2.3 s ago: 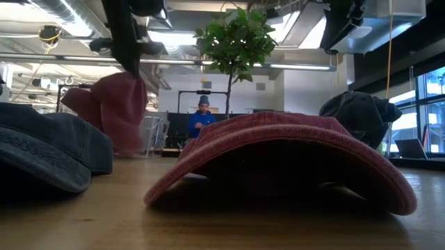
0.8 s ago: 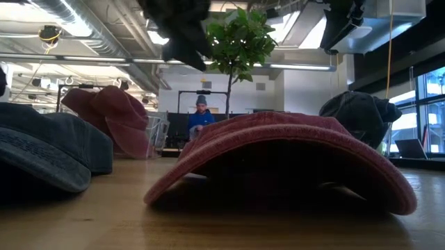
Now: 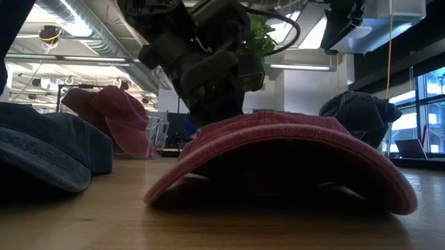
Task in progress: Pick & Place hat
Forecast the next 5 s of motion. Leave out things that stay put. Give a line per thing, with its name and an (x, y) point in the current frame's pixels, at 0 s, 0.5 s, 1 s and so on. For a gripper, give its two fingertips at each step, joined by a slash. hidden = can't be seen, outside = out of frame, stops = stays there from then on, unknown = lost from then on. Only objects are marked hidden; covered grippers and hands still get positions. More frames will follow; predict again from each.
red baseball cap: (280, 160) (265, 159) (287, 157) (212, 82) (164, 69) (136, 78) (144, 94) (149, 94) (142, 98) (145, 96) (156, 90)
robot's left gripper: (253, 167)/(257, 161) (249, 174)/(249, 175) (248, 138)/(249, 138) (215, 13)/(215, 13) (165, 11)/(165, 11) (155, 45)/(155, 45) (163, 79)/(163, 79) (171, 79)/(172, 79) (161, 85)/(163, 85) (155, 90)/(162, 90) (180, 72)/(189, 68)

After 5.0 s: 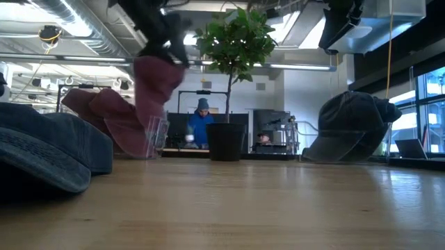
red baseball cap: (156, 90) (184, 124) (184, 124) (184, 124) (184, 124) (184, 124) (184, 124) hidden hidden (184, 124) (184, 124)
dark blue baseball cap: (42, 147) (42, 147) (42, 147) (42, 147) (42, 147) (44, 147) (47, 147) (117, 141) (184, 110) (249, 75) (255, 75)
robot's left gripper: (180, 72)/(189, 68) (201, 38)/(202, 25) (109, 79)/(106, 70) (84, 109)/(78, 103) (27, 149)/(16, 150) (8, 176)/outside (22, 179)/(19, 180) (137, 111)/(136, 111) (240, 17)/(240, 17) (248, 30)/(248, 30) (248, 31)/(248, 31)
robot's right gripper: (320, 48)/(324, 49) (320, 48)/(324, 49) (320, 48)/(324, 49) (320, 48)/(324, 49) (320, 48)/(324, 49) (320, 48)/(324, 49) (320, 48)/(324, 49) (320, 48)/(324, 49) (318, 47)/(320, 47) (302, 14)/(299, 23) outside/(267, 14)

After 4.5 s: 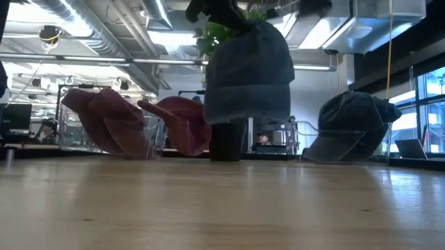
dark blue baseball cap: (249, 75) (255, 75) (261, 75) (266, 75) (298, 61) (318, 87) (319, 118) (320, 122) stops
robot's left gripper: (248, 30)/(248, 30) (248, 31)/(248, 31) (249, 29)/(249, 29) (246, 26)/(246, 26) (215, 33)/(216, 31) (209, 37)/(212, 33) (207, 40)/(209, 36) (190, 64)/(190, 61) (195, 88)/(189, 87) (193, 121)/(183, 126) (186, 133)/(174, 142)
robot's right gripper: (302, 14)/(299, 23) outside/(267, 14) (262, 21)/(259, 32) (265, 24)/(265, 24) (300, 22)/(300, 22) (312, 50)/(312, 50) (309, 86)/(309, 86) (309, 96)/(313, 97) (302, 97)/(316, 97) (300, 91)/(313, 92) (300, 92)/(313, 92)

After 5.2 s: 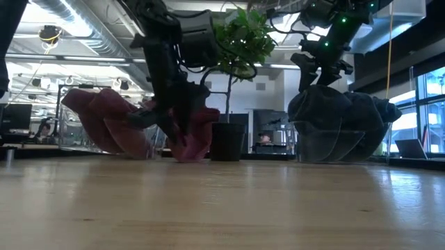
red baseball cap: (186, 129) (184, 122) (188, 97) (199, 43) (206, 0) (200, 2) (202, 1) (248, 10) (225, 24) (226, 34) (226, 43)
robot's left gripper: (185, 134)/(175, 141) (179, 141)/(179, 141) (198, 83)/(198, 83) outside outside outside outside outside outside outside (216, 16)/(212, 3)
robot's right gripper: (300, 92)/(313, 92) (299, 92)/(311, 93) (297, 75)/(308, 79) (279, 6)/(278, 18) outside outside outside outside outside (232, 2)/(232, 2) outside

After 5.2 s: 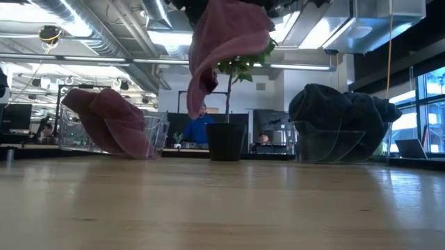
red baseball cap: (227, 47) (225, 48) (223, 48) (221, 50) (216, 55) (213, 57) (206, 54) (173, 48) (150, 56) (142, 86) (136, 84)
robot's left gripper: (219, 11)/outside (222, 14)/outside (219, 11)/outside (218, 4)/outside (215, 4)/outside (212, 16)/outside (209, 4)/(208, 2) (189, 3)/(189, 1) (162, 33)/(162, 32) (160, 65)/(161, 65) (148, 65)/(149, 65)
robot's right gripper: outside outside outside outside outside (227, 3)/(227, 3) (227, 3)/(227, 3) (247, 5)/(245, 12) (270, 19)/(268, 25) (272, 23)/(270, 28) (275, 24)/(273, 28)

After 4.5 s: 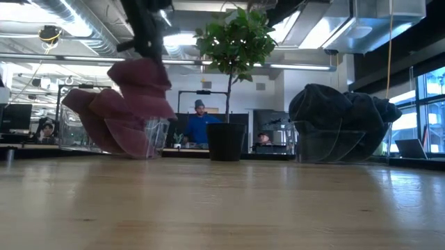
red baseball cap: (142, 88) (135, 84) (123, 80) (132, 87) (134, 107) (138, 109) (140, 111) (136, 112) stops
robot's left gripper: (160, 68)/(161, 68) (147, 64)/(148, 63) (140, 56)/(141, 56) (147, 62)/(148, 62) (154, 85)/(155, 85) (163, 102)/(165, 102) (153, 89)/(160, 90) (129, 75)/(138, 79) (155, 30)/(159, 24) (149, 23)/(147, 12) (136, 41)/(134, 31)
robot's right gripper: (272, 23)/(270, 28) (276, 24)/(273, 28) (276, 19)/(271, 25) (277, 19)/(271, 25) (277, 19)/(272, 25) (281, 21)/(276, 28) (281, 13)/(278, 21) (291, 6)/(289, 16) outside/(308, 10) (320, 23)/(314, 37) (334, 31)/(328, 46)

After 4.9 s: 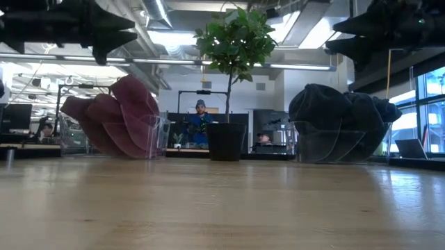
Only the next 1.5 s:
robot's left gripper: (138, 35)/(136, 26) (135, 58)/(134, 50) (133, 64)/(133, 56) (127, 65)/(127, 57)
robot's right gripper: (331, 29)/(324, 45) (336, 32)/(330, 46) (335, 33)/(329, 47) (339, 47)/(333, 61)

